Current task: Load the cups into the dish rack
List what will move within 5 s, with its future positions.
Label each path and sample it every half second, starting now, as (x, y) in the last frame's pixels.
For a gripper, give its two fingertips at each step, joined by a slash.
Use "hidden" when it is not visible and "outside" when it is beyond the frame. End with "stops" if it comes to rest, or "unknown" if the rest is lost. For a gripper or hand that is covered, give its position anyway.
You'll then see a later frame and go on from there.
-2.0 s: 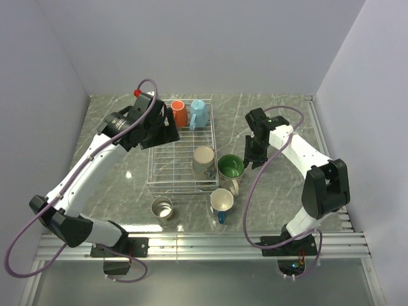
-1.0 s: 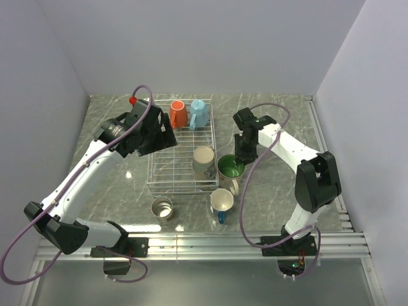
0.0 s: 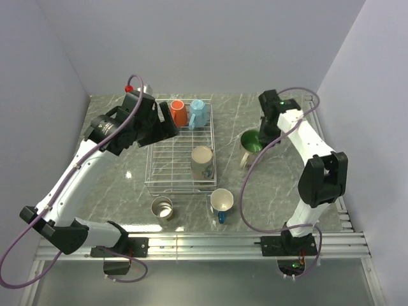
cream floral mug with green interior: (252, 147) (244, 117) (232, 89) (224, 88) (216, 90) (213, 89) (200, 95) (186, 104) (176, 121) (167, 135) (168, 130)
robot's left gripper: (157, 139)/(178, 132) (188, 120)/(200, 113) (204, 119)/(202, 110) (208, 114)/(205, 106) (212, 112)/(211, 109) (217, 117)/(217, 115) (214, 122)/(214, 120) (183, 126)/(186, 124) (162, 154)/(166, 153) (164, 151)/(167, 150) (165, 146)/(168, 145)
robot's right gripper: (265, 148)/(265, 148) (262, 108)/(263, 108) (242, 98)/(242, 99) (230, 100)/(230, 101) (226, 100)/(226, 101) (223, 98)/(223, 98) (219, 100)/(224, 105) (244, 107)/(250, 111) (246, 122)/(254, 126) (250, 132)/(258, 135) (255, 140)/(262, 143)

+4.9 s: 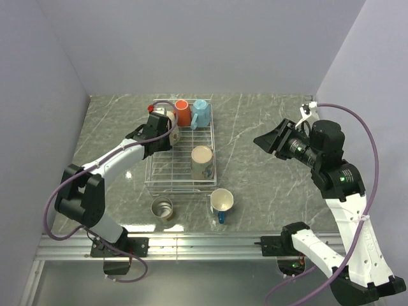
dark blue mug with white interior: (222, 203) (222, 203) (222, 203) (222, 203) (224, 201) (222, 197) (227, 187) (213, 135) (200, 118) (194, 113) (192, 111)
robot's left gripper: (165, 146)/(168, 145) (157, 157)/(172, 156) (151, 139)/(171, 136) (144, 140)/(164, 135) (134, 149)/(154, 144) (131, 152)/(152, 147) (138, 144)/(160, 137) (180, 136)/(188, 130) (191, 136)/(187, 128) (194, 130)/(190, 124) (196, 127)/(194, 125)
robot's right gripper: (255, 139)/(262, 142) (254, 147)/(262, 150) (233, 184)/(242, 185) (226, 197)/(236, 196) (223, 190)/(233, 189) (231, 195)/(231, 195) (241, 193)/(241, 193) (225, 131)/(225, 131) (214, 120)/(214, 120) (208, 112)/(208, 112) (205, 111)/(205, 111)

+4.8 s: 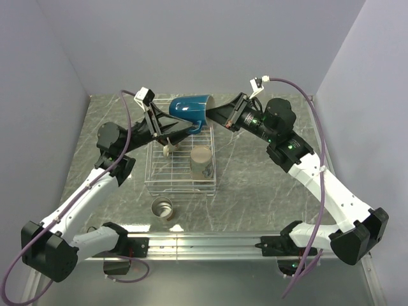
dark blue mug with white interior: (192, 112) (193, 111) (182, 116) (184, 119) (189, 123) (193, 129) (199, 129) (198, 126) (201, 132) stops
robot's left gripper: (195, 128)/(192, 123) (197, 128)/(196, 126) (184, 133)/(186, 131) (184, 130)/(187, 130) (184, 142)/(187, 143) (189, 145)/(191, 145) (194, 144)/(197, 145) (194, 140)/(197, 141) (186, 151)/(193, 153) (184, 153)/(191, 156) (182, 142)/(196, 145)
robot's right gripper: (205, 112)/(205, 112) (205, 109)/(208, 110) (238, 119)/(246, 122) (251, 138)/(261, 141) (267, 151)/(277, 154) (274, 154)/(284, 158) (279, 156)/(288, 162) (281, 158)/(289, 164) (281, 162)/(289, 168) (280, 164)/(288, 169) (278, 164)/(287, 170)

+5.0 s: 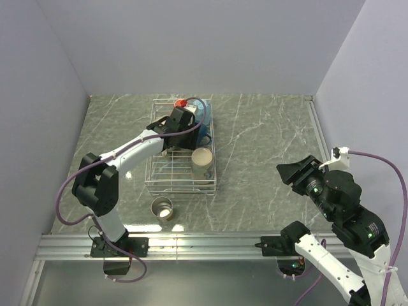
robot's left gripper: (182, 142)/(195, 145) (182, 135)/(196, 139) (181, 134)/(196, 138) (180, 133)/(196, 138) (181, 134)/(196, 138) (189, 140)/(201, 143) (189, 149)/(202, 151) (187, 149)/(202, 153) (179, 140)/(198, 144) (185, 137)/(203, 142) (187, 138)/(203, 142)

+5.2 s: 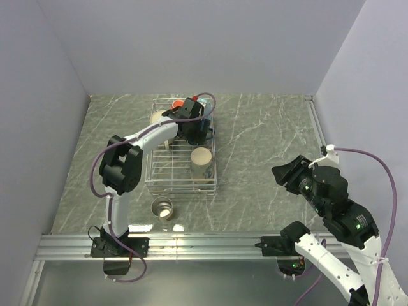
dark blue mug with white interior: (200, 133) (194, 136) (195, 140) (198, 134) (186, 137) (190, 139) (189, 143) (187, 147) (185, 150) (186, 147) (190, 139)
robot's left gripper: (187, 138)/(202, 142) (178, 140)/(195, 144) (185, 150)/(202, 149) (191, 147)/(207, 138) (184, 149)/(195, 133) (187, 152)/(198, 136) (185, 154)/(197, 140) (182, 161)/(196, 148) (180, 163)/(196, 150) (181, 164)/(198, 149) (178, 166)/(196, 151)
robot's right gripper: (273, 167)/(283, 172) (265, 168)/(274, 171) (259, 167)/(268, 169) (259, 173)/(268, 175) (256, 179)/(264, 181) (252, 180)/(260, 182) (251, 180)/(258, 182) stops

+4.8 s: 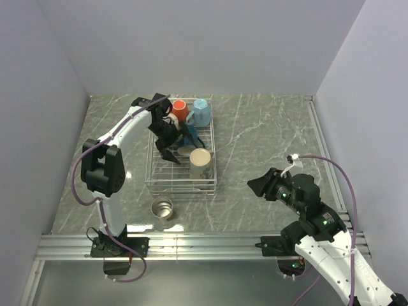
dark blue mug with white interior: (189, 140) (191, 137) (191, 137) (191, 137) (191, 137) (191, 137) (191, 134) (191, 130) (194, 129) (199, 125) (202, 120)
robot's left gripper: (180, 164)/(197, 149) (174, 167)/(192, 151) (170, 153)/(188, 138) (157, 150)/(175, 134) (154, 159)/(172, 143) (150, 173)/(168, 158) (147, 184)/(166, 170) (143, 199)/(162, 185) (142, 200)/(162, 187) (143, 195)/(162, 181) (157, 159)/(172, 141)
robot's right gripper: (248, 182)/(256, 183) (246, 160)/(254, 161) (202, 116)/(211, 117) (195, 131)/(204, 133) (189, 146)/(201, 142) (193, 145)/(205, 139) (194, 140)/(205, 135) (202, 131)/(202, 131) (203, 134)/(203, 134) (210, 127)/(210, 127) (221, 116)/(221, 116)

